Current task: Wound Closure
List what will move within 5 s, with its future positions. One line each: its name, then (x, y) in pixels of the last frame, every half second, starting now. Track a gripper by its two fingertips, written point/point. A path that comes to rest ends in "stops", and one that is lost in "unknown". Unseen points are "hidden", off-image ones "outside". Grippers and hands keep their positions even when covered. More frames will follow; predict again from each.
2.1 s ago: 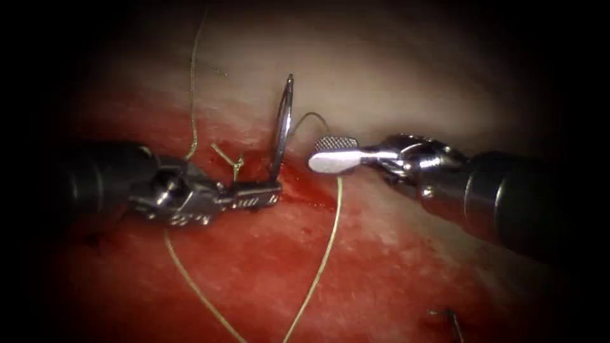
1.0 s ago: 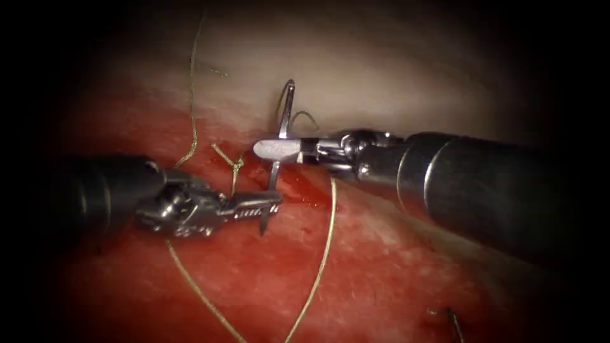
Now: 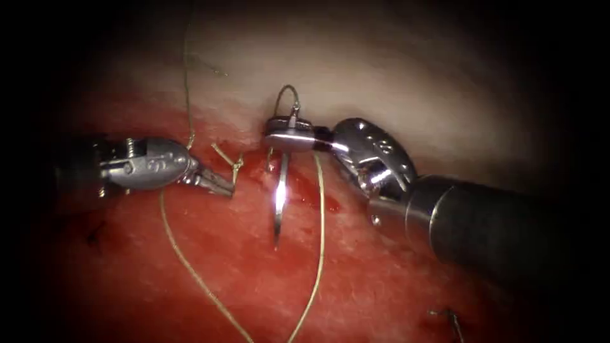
curved metal needle: (283, 177) (297, 177) (303, 174) (295, 166) (286, 158) (277, 150) (271, 158) (258, 162) (254, 166) (264, 160) (267, 159)
left gripper: (234, 188)/(232, 196) (266, 180)/(264, 188) (275, 178)/(271, 186) (268, 178)/(264, 186) (260, 178)/(256, 186) (252, 178)/(247, 186) (246, 181)/(242, 187) (242, 182)/(238, 189) (238, 184)/(234, 192) (243, 214)/(239, 222) (252, 246)/(248, 254)
right gripper: (267, 125)/(266, 138) (283, 125)/(282, 138) (290, 120)/(289, 134) (284, 113)/(282, 128) (277, 107)/(273, 123) (269, 102)/(264, 118) (262, 115)/(257, 131) (248, 121)/(243, 139) (242, 129)/(239, 147) (253, 124)/(249, 141) (255, 123)/(252, 139)

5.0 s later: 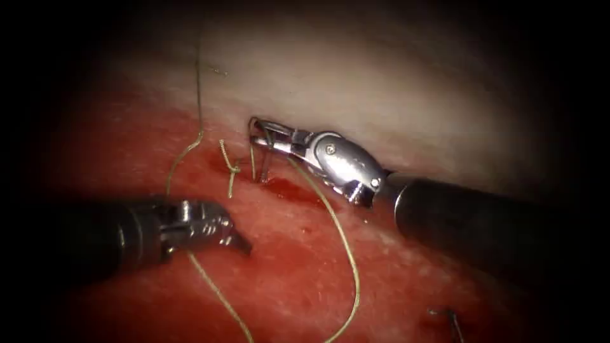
left gripper: (252, 247)/(248, 254) (252, 242)/(248, 250) (252, 238)/(248, 245) (250, 237)/(246, 243) (247, 236)/(243, 242) (243, 236)/(238, 243) (242, 239)/(238, 246) (244, 241)/(239, 247) (243, 242)/(238, 248) stops
right gripper: (255, 123)/(252, 139) (255, 118)/(252, 133) (255, 113)/(253, 126) (256, 116)/(254, 129) (257, 121)/(255, 133) (255, 126)/(254, 138) (253, 133)/(251, 143) (251, 138)/(250, 146) (241, 139)/(239, 147) (240, 145)/(238, 151) (241, 151)/(240, 157)

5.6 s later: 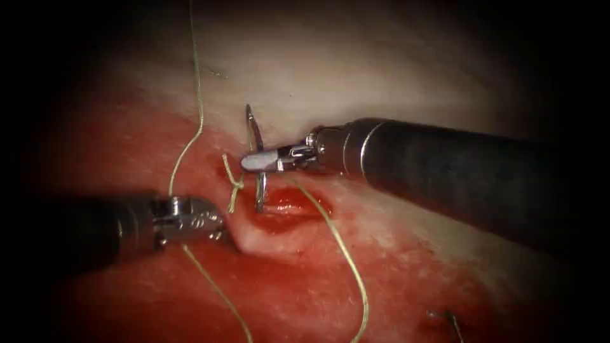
curved metal needle: (260, 169) (255, 175) (244, 205) (245, 212) (256, 197) (260, 190) (261, 188) (262, 187) (259, 184) (254, 185) (253, 198)
left gripper: (239, 248)/(234, 253) (239, 247)/(234, 253) (240, 238)/(236, 245) (241, 230)/(237, 238) (235, 218)/(230, 232) (245, 213)/(224, 250) (259, 214)/(232, 257) (268, 213)/(246, 252) (272, 218)/(257, 244) (270, 228)/(262, 240) (257, 237)/(248, 250)
right gripper: (242, 159)/(241, 164) (237, 166)/(236, 171) (231, 192)/(230, 198) (241, 182)/(241, 189) (281, 158)/(288, 175) (310, 145)/(321, 174) (318, 140)/(328, 177) (321, 138)/(326, 178) (324, 135)/(326, 176) (326, 132)/(326, 172) (324, 136)/(324, 164)

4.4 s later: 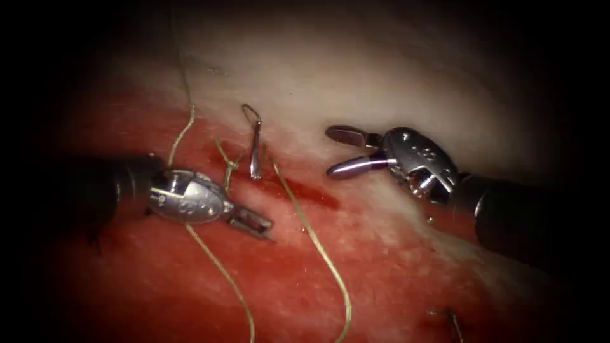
curved metal needle: (255, 181) (252, 198) (256, 204) (252, 199) (250, 168) (247, 138) (233, 107) (203, 78) (178, 55) (200, 69) (202, 73)
green suture thread: (252, 219) (250, 220) (250, 222) (250, 221) (251, 218) (253, 214) (250, 211) (241, 210) (238, 212) (250, 212) (260, 211)
left gripper: (273, 224)/(265, 236) (258, 239)/(249, 251) (254, 232)/(244, 245) (250, 218)/(241, 231) (242, 193)/(235, 209) (234, 167)/(229, 187) (215, 140)/(212, 162) (181, 111)/(179, 134) (150, 88)/(149, 111) (174, 107)/(173, 130) (178, 110)/(177, 132)
right gripper: (326, 131)/(327, 172) (325, 136)/(325, 165) (326, 138)/(326, 158) (327, 138)/(326, 156) (322, 136)/(323, 159) (317, 133)/(319, 161) (306, 134)/(308, 167) (287, 139)/(283, 176) (275, 143)/(268, 182) (280, 158)/(273, 196) (281, 173)/(275, 211)

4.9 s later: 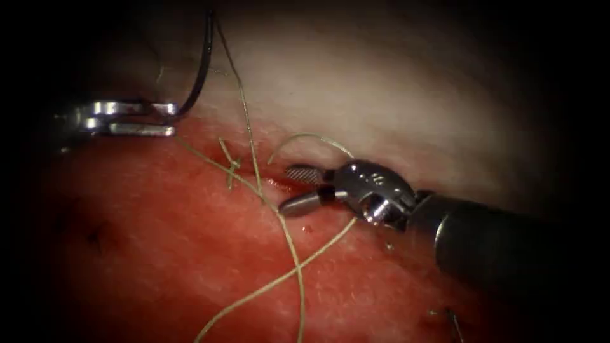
curved metal needle: (201, 72) (206, 77) (207, 84) (199, 95) (192, 102) (184, 100) (137, 84) (107, 76) hidden hidden hidden
green suture thread: (259, 212) (264, 210) (262, 210) (249, 210) (246, 205) (283, 183) (277, 178) (272, 180) (260, 173) (248, 167) (238, 158)
left gripper: (177, 109)/(175, 131) (183, 115)/(181, 136) (182, 124)/(180, 145) (170, 138)/(167, 160) (159, 149)/(155, 170) (151, 143)/(146, 165) (100, 118)/(95, 140) (67, 106)/(61, 130) outside outside outside
right gripper: (286, 172)/(279, 210) (263, 177)/(258, 217) (246, 205)/(243, 242) (240, 271)/(237, 295) (239, 304)/(237, 325) (264, 212)/(261, 263) (270, 204)/(267, 255) (270, 203)/(266, 254) (271, 230)/(268, 285) (272, 257)/(270, 317) (273, 266)/(271, 328)

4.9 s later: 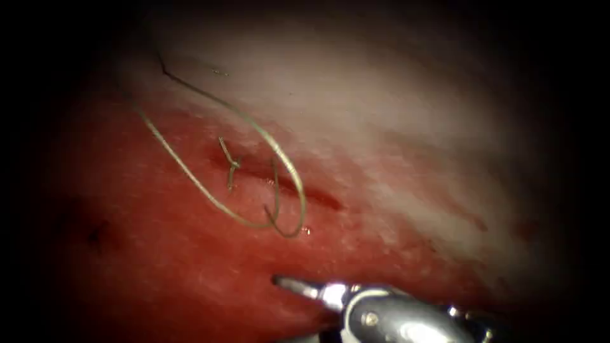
green suture thread: (238, 162) (236, 143) (237, 125) (252, 109) (266, 95) (268, 98) (268, 105) (265, 115) (259, 134) (244, 192) (217, 224)
right gripper: (273, 279)/(272, 342) (274, 215)/(269, 271) (278, 162)/(270, 212) (290, 157)/(285, 208) (305, 140)/(301, 191) (288, 117)/(282, 165) (270, 144)/(266, 192) (265, 178)/(262, 210) (260, 209)/(258, 219) (256, 268)/(254, 277) (217, 340)/(215, 342)

